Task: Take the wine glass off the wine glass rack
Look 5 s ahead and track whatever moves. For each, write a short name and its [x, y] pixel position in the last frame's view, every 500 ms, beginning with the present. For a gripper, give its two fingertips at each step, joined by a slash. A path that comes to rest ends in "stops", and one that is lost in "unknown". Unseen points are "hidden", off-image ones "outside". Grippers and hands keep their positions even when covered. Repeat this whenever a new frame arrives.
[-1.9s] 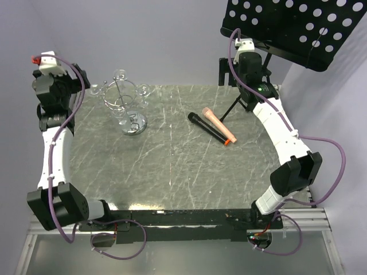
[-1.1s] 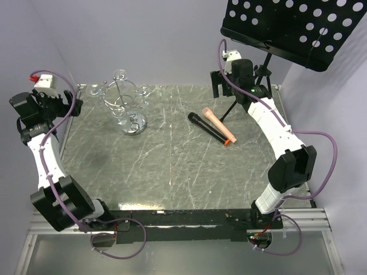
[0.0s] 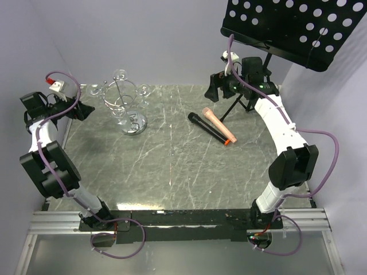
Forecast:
clear wine glass: [99, 100] [99, 100] [99, 100] [99, 100] [99, 100] [99, 100] [99, 100] [98, 100] [95, 99] [89, 98] [85, 99]
robot's left gripper: [81, 102]/[94, 108] [88, 98]/[96, 103] [91, 92]/[98, 98] [96, 92]/[102, 98] [97, 93]/[102, 98] [99, 99]/[104, 103] [99, 96]/[103, 99] [101, 98]/[101, 98] [99, 97]/[99, 97] [92, 96]/[92, 97] [87, 96]/[87, 96]
robot's right gripper: [205, 95]/[220, 88] [211, 99]/[227, 92] [217, 99]/[233, 92] [221, 102]/[236, 95] [217, 103]/[232, 94] [217, 103]/[232, 94] [217, 103]/[232, 94] [217, 103]/[232, 93] [216, 103]/[231, 94] [216, 106]/[231, 97] [216, 106]/[231, 97]

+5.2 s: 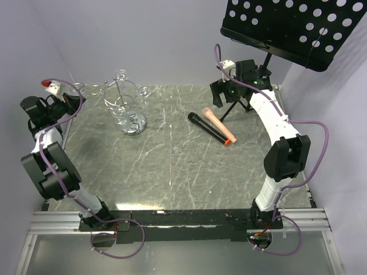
clear wine glass: [83, 99] [95, 97] [115, 93] [135, 90] [154, 94] [174, 117] [179, 113] [184, 112] [187, 114] stops
robot's left gripper: [84, 98]/[85, 98] [86, 98]/[86, 98] [125, 84]/[125, 84] [139, 85]/[139, 86] [154, 89]/[154, 89] [177, 117]/[177, 118] [183, 107]/[183, 107] [188, 101]/[188, 101] [190, 104]/[190, 104] [191, 105]/[192, 105] [191, 107]/[192, 103]
robot's right gripper: [214, 103]/[229, 95] [209, 92]/[225, 83] [209, 100]/[224, 90] [212, 103]/[227, 92] [212, 105]/[227, 94] [225, 127]/[241, 109] [212, 145]/[220, 125] [197, 139]/[200, 124] [189, 137]/[189, 126] [185, 133]/[184, 124] [184, 132]/[183, 124]

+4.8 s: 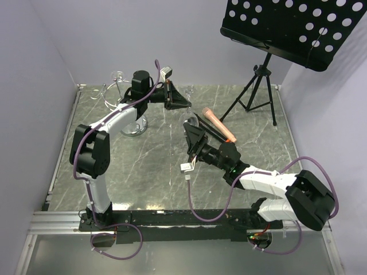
clear wine glass: [189, 115] [191, 114] [198, 111] [207, 118] [216, 127] [239, 129] [256, 132] [260, 136] stops
robot's left gripper: [191, 105]/[191, 105] [189, 109]/[192, 101] [183, 111]/[188, 101] [181, 96]/[187, 91] [175, 93]/[184, 91] [165, 88]/[176, 89] [161, 87]/[172, 89] [159, 87]/[171, 90] [152, 83]/[165, 91] [105, 106]/[124, 119] [100, 131]/[116, 143]
robot's right gripper: [184, 132]/[183, 124] [186, 132]/[185, 121] [189, 122]/[192, 107] [196, 122]/[206, 106] [208, 125]/[222, 114] [234, 120]/[250, 114] [252, 123]/[269, 121] [256, 128]/[272, 127] [257, 128]/[276, 128] [253, 118]/[272, 115] [238, 109]/[257, 102]

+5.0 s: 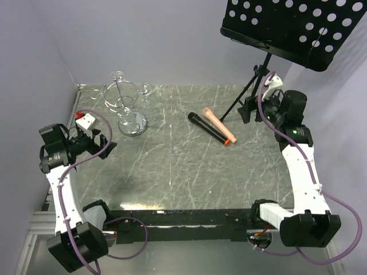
clear wine glass: [127, 120] [127, 120] [127, 120] [127, 120] [127, 120] [127, 120] [127, 120] [126, 120] [126, 120] [127, 126] [123, 131]
robot's left gripper: [100, 131]/[116, 143] [109, 130]/[123, 143] [111, 125]/[124, 137] [116, 120]/[128, 133] [118, 116]/[129, 129] [122, 115]/[132, 127] [126, 117]/[133, 127] [124, 117]/[131, 127] [125, 117]/[132, 127] [124, 124]/[132, 134] [121, 134]/[130, 142]
robot's right gripper: [238, 109]/[257, 102] [231, 105]/[250, 95] [229, 104]/[247, 92] [228, 104]/[245, 92] [227, 106]/[244, 94] [225, 103]/[242, 91] [224, 104]/[241, 91] [224, 104]/[241, 91] [224, 106]/[241, 93] [223, 106]/[240, 94] [217, 107]/[232, 93]

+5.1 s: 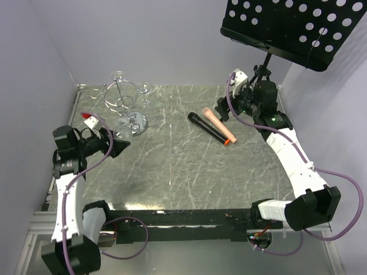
clear wine glass: [123, 132] [114, 135] [113, 137] [113, 141] [118, 147] [122, 152] [124, 154] [124, 154] [125, 153] [149, 139] [195, 113]
robot's left gripper: [120, 134]/[129, 142] [110, 136]/[121, 140] [108, 135]/[119, 135] [115, 146]/[120, 140] [122, 152]/[124, 143] [126, 156]/[126, 144] [129, 157]/[127, 144] [129, 158]/[126, 145] [129, 159]/[125, 145] [129, 160]/[125, 141] [107, 155]/[110, 137]
robot's right gripper: [215, 107]/[231, 94] [204, 107]/[217, 92] [200, 113]/[212, 95] [187, 119]/[197, 99] [182, 148]/[187, 127] [154, 159]/[157, 143] [132, 152]/[136, 138] [129, 152]/[134, 139] [130, 146]/[131, 146] [144, 137]/[144, 136] [200, 110]/[201, 109]

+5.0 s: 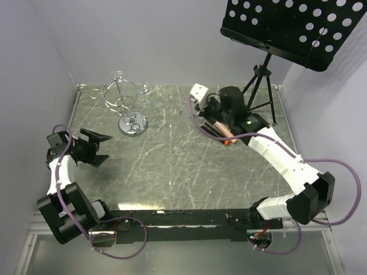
clear wine glass: [192, 113] [226, 109] [239, 113] [242, 120] [245, 126] [245, 128] [245, 128] [245, 128] [245, 128] [245, 128] hidden
robot's left gripper: [109, 155]/[111, 137] [93, 160]/[102, 144] [89, 159]/[100, 143] [88, 159]/[100, 144] [88, 158]/[99, 144] [88, 158]/[100, 144] [88, 157]/[100, 143] [85, 148]/[97, 135] [85, 138]/[97, 126] [89, 143]/[100, 131] [88, 142]/[100, 130]
robot's right gripper: [198, 110]/[198, 109] [231, 111]/[232, 110] [244, 119]/[244, 119] [249, 119]/[250, 119] [249, 125]/[250, 124] [248, 126]/[250, 125] [247, 124]/[251, 121] [228, 114]/[241, 103] [187, 101]/[194, 91] [158, 101]/[162, 92] [141, 98]/[145, 91]

